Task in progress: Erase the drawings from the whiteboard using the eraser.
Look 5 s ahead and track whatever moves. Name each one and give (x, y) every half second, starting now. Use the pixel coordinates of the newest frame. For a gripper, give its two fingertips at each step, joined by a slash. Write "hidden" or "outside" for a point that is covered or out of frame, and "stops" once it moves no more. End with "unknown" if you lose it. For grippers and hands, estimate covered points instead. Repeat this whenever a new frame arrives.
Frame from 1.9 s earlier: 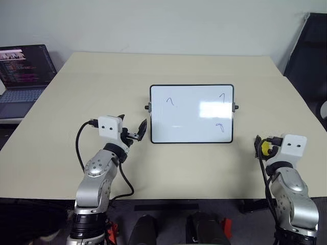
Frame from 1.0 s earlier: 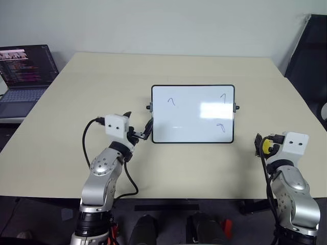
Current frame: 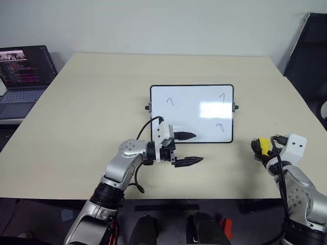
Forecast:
yellow and black eraser: (264, 147) (264, 146) (264, 146) (263, 146) (261, 138) (249, 137) (234, 138) (222, 138) (224, 138) (225, 137) (220, 111)
left gripper: (196, 136)/(203, 158) (195, 135)/(202, 157) (194, 134)/(202, 156) (195, 133)/(203, 155) (187, 126)/(198, 146) (184, 122)/(196, 142) (183, 120)/(195, 140) (182, 120)/(194, 138) (181, 120)/(192, 139) (179, 120)/(191, 139) (179, 111)/(192, 129)
right gripper: (253, 141)/(273, 137) (248, 142)/(259, 139) (251, 143)/(260, 139) (255, 140)/(265, 138) (253, 132)/(266, 132) (241, 132)/(253, 132) (226, 134)/(238, 133) (214, 136)/(226, 133) (216, 135)/(227, 132) (217, 134)/(229, 132) (212, 109)/(224, 106)

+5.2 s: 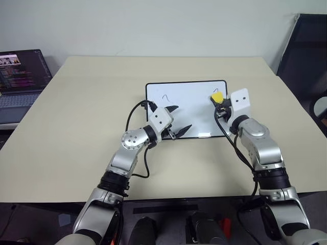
yellow and black eraser: (218, 99) (217, 89) (219, 99) (219, 106) (221, 86) (215, 96) (206, 105) (188, 93) (167, 99) (163, 109) (170, 90)
left gripper: (179, 106)/(192, 125) (179, 107)/(193, 125) (180, 108)/(192, 127) (181, 108)/(194, 127) (183, 109)/(196, 127) (180, 109)/(193, 127) (172, 111)/(187, 129) (148, 119)/(167, 133) (143, 116)/(162, 130) (142, 114)/(162, 128) (144, 113)/(164, 127)
right gripper: (211, 97)/(223, 94) (210, 87)/(222, 85) (211, 96)/(224, 94) (211, 103)/(224, 102) (213, 83)/(225, 81) (207, 94)/(219, 92) (198, 103)/(210, 100) (179, 92)/(191, 89) (158, 100)/(169, 94) (155, 110)/(165, 105) (162, 90)/(172, 86)

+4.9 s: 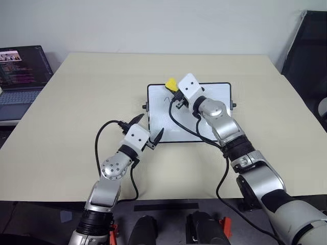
yellow and black eraser: (173, 86) (158, 107) (172, 97) (168, 113) (166, 97) (165, 99) (168, 90) (169, 89) (166, 100) (174, 95) (174, 100)
right gripper: (165, 86)/(175, 82) (151, 108)/(160, 103) (165, 98)/(174, 92) (159, 115)/(169, 108) (158, 100)/(168, 93) (157, 101)/(167, 94) (161, 91)/(170, 85) (162, 92)/(171, 85) (158, 104)/(167, 96) (167, 99)/(175, 91) (166, 104)/(175, 96)

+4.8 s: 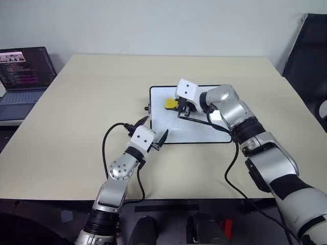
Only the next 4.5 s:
yellow and black eraser: (172, 104) (176, 95) (177, 100) (181, 112) (214, 116) (257, 125) (261, 134) (265, 143) (266, 147) (267, 148)
left gripper: (149, 116)/(168, 129) (149, 115)/(169, 127) (150, 114)/(170, 127) (153, 114)/(172, 127) (174, 113)/(190, 131) (200, 119)/(209, 143) (202, 127)/(208, 151) (204, 134)/(207, 159) (184, 133)/(193, 153) (150, 128)/(170, 137)
right gripper: (165, 108)/(173, 100) (168, 97)/(177, 90) (170, 103)/(178, 96) (173, 115)/(182, 107) (205, 117)/(216, 112) (247, 122)/(261, 121) (251, 130)/(265, 129) (256, 138)/(270, 138) (261, 142)/(280, 143) (268, 144)/(294, 147)

